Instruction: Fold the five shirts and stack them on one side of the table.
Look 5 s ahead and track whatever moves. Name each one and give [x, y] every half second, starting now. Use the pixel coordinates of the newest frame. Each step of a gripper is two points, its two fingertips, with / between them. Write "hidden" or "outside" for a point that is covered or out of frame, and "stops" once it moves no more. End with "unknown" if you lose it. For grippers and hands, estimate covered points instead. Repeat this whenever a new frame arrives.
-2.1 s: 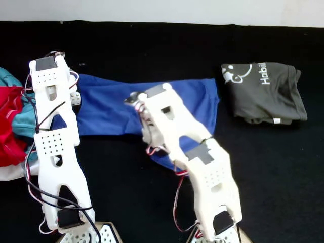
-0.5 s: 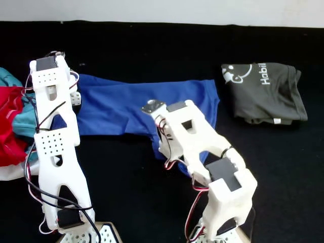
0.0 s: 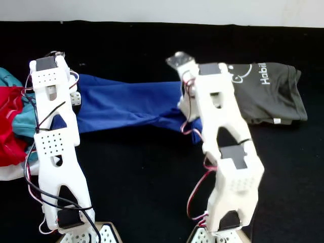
blue shirt: [137, 105] [136, 103] [136, 104] [135, 104] [135, 103] [135, 103] [135, 103] [136, 104] [141, 105] [166, 102] [176, 102]
left gripper: [70, 105]/[66, 105] [70, 105]/[66, 105] [71, 105]/[66, 105] [70, 103]/[59, 104] [67, 103]/[51, 104] [63, 104]/[50, 106] [65, 104]/[59, 104] [67, 101]/[62, 101] [84, 89]/[80, 89] [164, 86]/[160, 85] [199, 95]/[193, 91]
right gripper: [195, 116]/[199, 114] [193, 100]/[197, 98] [208, 86]/[216, 85] [208, 98]/[222, 97] [209, 118]/[226, 116] [209, 121]/[225, 119] [211, 125]/[228, 123] [223, 145]/[239, 145] [231, 170]/[245, 172] [237, 182]/[250, 187] [238, 184]/[251, 190]

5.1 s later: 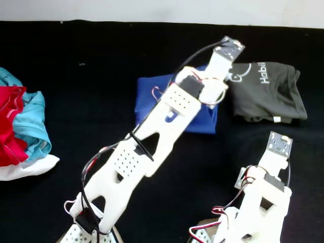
left gripper: [204, 97]/[197, 93] [189, 91]/[180, 88] [175, 85]/[163, 83] [145, 99]/[134, 96] [115, 112]/[105, 110] [91, 123]/[82, 121] stops
right gripper: [238, 184]/[251, 190] [247, 174]/[261, 179] [256, 163]/[271, 169] [228, 138]/[244, 141] [201, 114]/[216, 113] [182, 95]/[197, 92] [200, 99]/[210, 97] [206, 108]/[215, 106] [198, 124]/[210, 120] [197, 95]/[215, 93] [212, 92]/[228, 92]

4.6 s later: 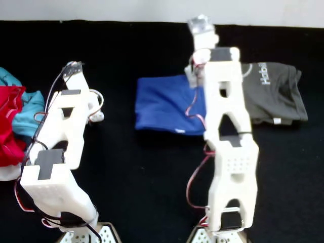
blue shirt: [177, 105] [179, 103] [179, 104] [178, 104] [190, 97] [211, 85] [228, 79] [242, 82] [256, 86] [264, 88] [264, 91]
right gripper: [197, 88]/[216, 85] [216, 93]/[231, 93] [210, 98]/[221, 98] [204, 104]/[211, 103] [211, 96]/[217, 96] [226, 80]/[231, 80] [243, 73]/[248, 74] [261, 79]/[266, 80] [280, 85]/[284, 87] [290, 87]/[296, 90] [288, 83]/[300, 88]

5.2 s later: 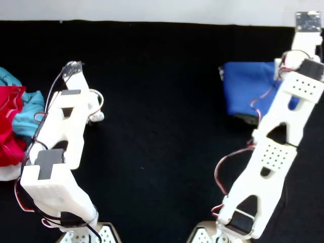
red shirt: [9, 126] [9, 126] [9, 126] [9, 126] [9, 126] [9, 126] [9, 126] [9, 126] [9, 126] [7, 117] [48, 105]
left gripper: [91, 123]/[82, 121] [91, 123]/[82, 121] [91, 123]/[82, 121] [91, 123]/[82, 121] [91, 123]/[82, 121] [73, 125]/[61, 126] [27, 131]/[8, 138] [8, 142]/[1, 146] [12, 137]/[5, 141] [4, 137]/[1, 139] [45, 78]/[36, 77]
right gripper: [278, 79]/[295, 85] [280, 87]/[294, 92] [289, 83]/[303, 88] [295, 85]/[312, 91] [269, 120]/[288, 125] [227, 164]/[246, 166] [210, 183]/[226, 182] stops

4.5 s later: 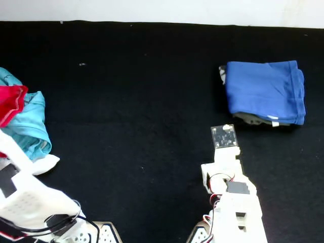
red shirt: [7, 117] [48, 105] [88, 92] [192, 92] [154, 132] [151, 132] [151, 132] [151, 132] [144, 131] [135, 130] [134, 130]
left gripper: [4, 137]/[1, 139] [45, 78]/[36, 77] [86, 20]/[71, 16] [141, 44]/[131, 39] [73, 117]/[67, 117] [80, 128]/[65, 129] [123, 136]/[103, 132] [122, 134]/[109, 131] [94, 114]/[89, 114] [82, 107]/[73, 107] [96, 130]/[81, 127]

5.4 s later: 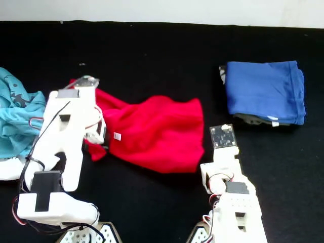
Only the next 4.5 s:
red shirt: [134, 130] [132, 130] [132, 130] [131, 131] [128, 133] [127, 134] [126, 136] [125, 139] stops
left gripper: [107, 148]/[87, 144] [102, 149]/[87, 145] [87, 143]/[82, 142] [72, 157]/[68, 156] [70, 169]/[65, 169] [68, 177]/[63, 177] stops
right gripper: [209, 185]/[225, 184] [209, 185]/[225, 184] [209, 185]/[225, 184] [215, 163]/[238, 160] [192, 133]/[212, 128] [176, 119]/[189, 115] [169, 135]/[173, 133] [165, 164]/[170, 160] [168, 186]/[175, 179] [156, 192]/[165, 182]

